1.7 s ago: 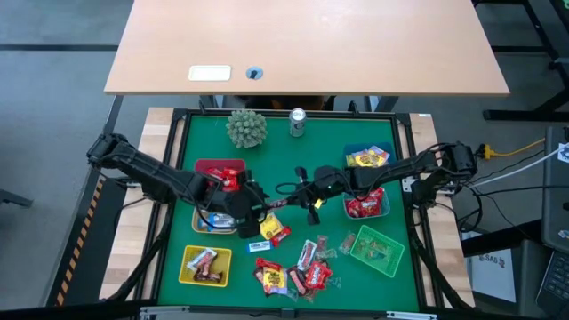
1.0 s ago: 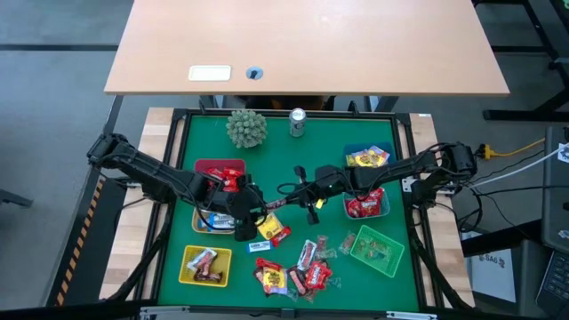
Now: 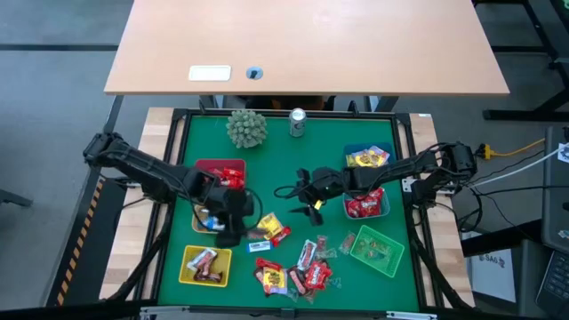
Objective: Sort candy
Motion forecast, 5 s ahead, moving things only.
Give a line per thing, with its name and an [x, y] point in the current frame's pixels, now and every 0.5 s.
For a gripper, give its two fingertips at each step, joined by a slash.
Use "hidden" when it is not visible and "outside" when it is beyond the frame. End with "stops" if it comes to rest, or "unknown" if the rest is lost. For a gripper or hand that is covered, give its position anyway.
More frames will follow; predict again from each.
brown chocolate bar: [255, 234] hidden hidden [200, 268] stops
red candy bar: [280, 236] [280, 236] [280, 236] [280, 236] [280, 236] [278, 235] [268, 229] [259, 220] [256, 217] [255, 217] [248, 207]
robot's left gripper: [249, 233]/[249, 233] [201, 271]/[201, 272] [195, 259]/[198, 263] [220, 242]/[225, 248] [226, 238]/[230, 244] [233, 228]/[238, 234] [251, 221]/[253, 229] [250, 222]/[250, 231] [247, 216]/[248, 225] [247, 216]/[247, 221] [248, 216]/[248, 216]
robot's right gripper: [289, 212]/[286, 199] [293, 216]/[289, 203] [295, 229]/[290, 215] [291, 238]/[284, 226] [290, 236]/[285, 226] [287, 231]/[287, 230] [275, 227]/[275, 226] [266, 218]/[266, 217] [264, 217]/[264, 217] stops

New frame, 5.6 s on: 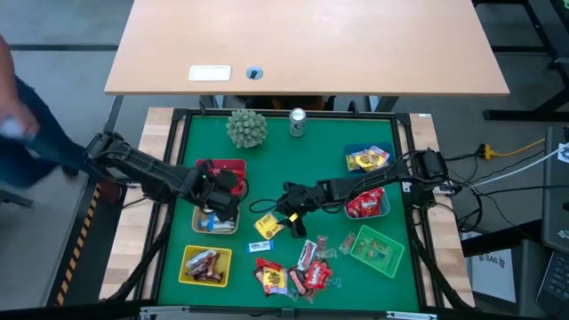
yellow candy packet: [269, 227] [268, 227] [266, 228] [270, 220] [284, 203] [325, 169] [354, 157] [361, 157] stops
robot's left gripper: [228, 188]/[228, 188] [225, 174]/[229, 179] [229, 174]/[233, 179] [231, 174]/[235, 180] [235, 175]/[239, 180] [239, 178]/[243, 183] [256, 188]/[259, 194] [263, 200]/[264, 207] [268, 217]/[269, 224] [268, 243]/[268, 249] [267, 245]/[268, 251]
robot's right gripper: [277, 223]/[276, 211] [281, 231]/[278, 219] [278, 229]/[276, 219] [278, 223]/[277, 222] [292, 206]/[292, 205] [331, 170]/[331, 170] [366, 156]/[367, 156] [369, 159]/[372, 152] stops

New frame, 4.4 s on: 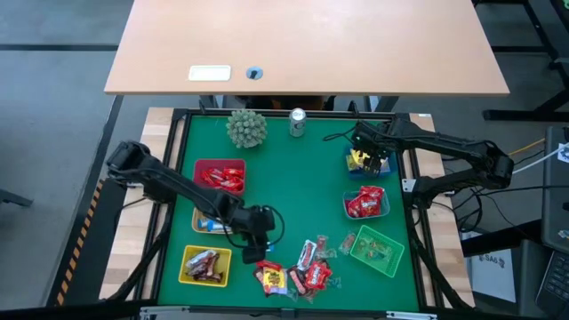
robot's left gripper: [268, 242]/[268, 248] [267, 245]/[268, 251] [265, 244]/[266, 255] [264, 242]/[264, 254] [264, 245]/[264, 252] [266, 245]/[266, 251] [283, 235]/[284, 240] [247, 214]/[247, 220] [224, 213]/[224, 219] [223, 212]/[225, 223] [245, 222]/[249, 233]
robot's right gripper: [369, 161]/[373, 150] [369, 161]/[373, 150] [369, 161]/[373, 150] [369, 161]/[373, 150] [369, 162]/[373, 150] [368, 165]/[372, 154] [356, 173]/[358, 162] [352, 187]/[351, 175] [344, 213]/[339, 200] [350, 229]/[342, 216] [335, 241]/[329, 230]

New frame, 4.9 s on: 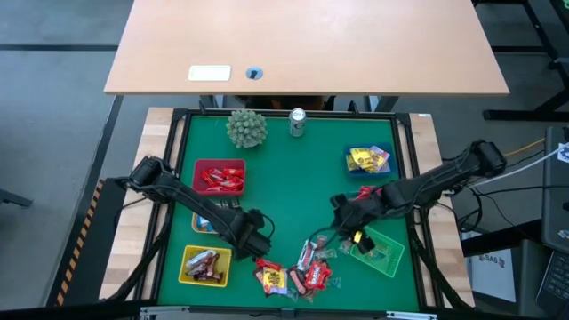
robot's left gripper: [236, 219]/[238, 230] [272, 236]/[275, 248] [281, 240]/[283, 251] [283, 234]/[285, 246] stops
robot's right gripper: [338, 240]/[332, 228] [332, 242]/[326, 234] [328, 244]/[322, 236] [326, 242]/[325, 239] [334, 237]/[334, 237] [371, 242]/[371, 241] [380, 246]/[378, 239] [359, 248]/[356, 239] [332, 257]/[328, 247] [333, 260]/[330, 251] [333, 258]/[332, 253]

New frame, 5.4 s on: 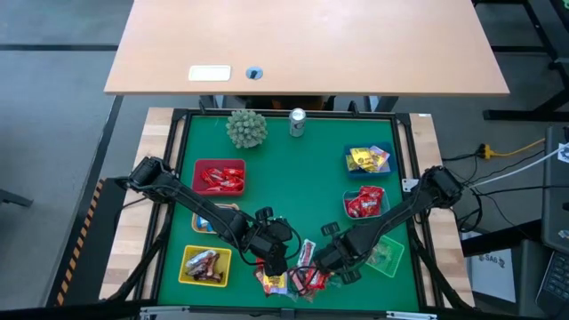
red Skittles packet: [317, 276] [317, 276] [317, 276] [317, 276] [317, 276] [317, 276] [317, 276] [317, 275] [317, 275] [316, 276] [323, 266]
robot's right gripper: [333, 257]/[333, 256] [358, 249]/[358, 249] [378, 236]/[378, 236] [383, 237]/[383, 237] [390, 239]/[385, 229] [374, 255]/[369, 243] [340, 283]/[335, 271] [328, 282]/[323, 271] [325, 275]/[323, 270] [324, 273]/[324, 272] [327, 268]/[327, 267]

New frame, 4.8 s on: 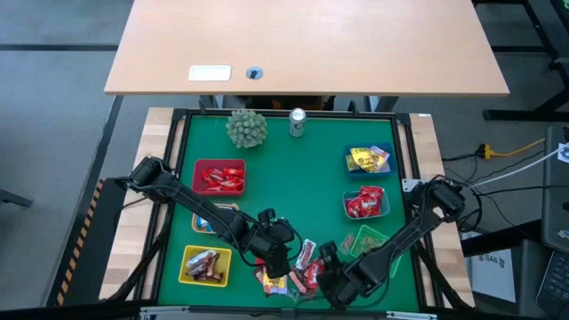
red Skittles packet: [315, 276] [335, 251] [353, 211] [358, 204] stops
red candy bar: [269, 264] [269, 264] [269, 264] [269, 264] hidden hidden hidden hidden hidden hidden [233, 180]
robot's left gripper: [288, 237]/[291, 249] [288, 237]/[291, 249] [288, 237]/[291, 249] [284, 248]/[286, 260] [277, 263]/[276, 275] [279, 260]/[279, 272] [278, 263]/[278, 269] [278, 265]/[278, 266] [283, 249]/[283, 249] [270, 199]/[270, 199] [258, 166]/[259, 167]
robot's right gripper: [323, 271]/[323, 271] [339, 246]/[339, 246] [362, 202]/[362, 202] [371, 193]/[371, 193] [371, 199]/[370, 189] [370, 201]/[369, 190] [370, 201]/[369, 190] [369, 201]/[369, 190] [366, 202]/[365, 191] stops

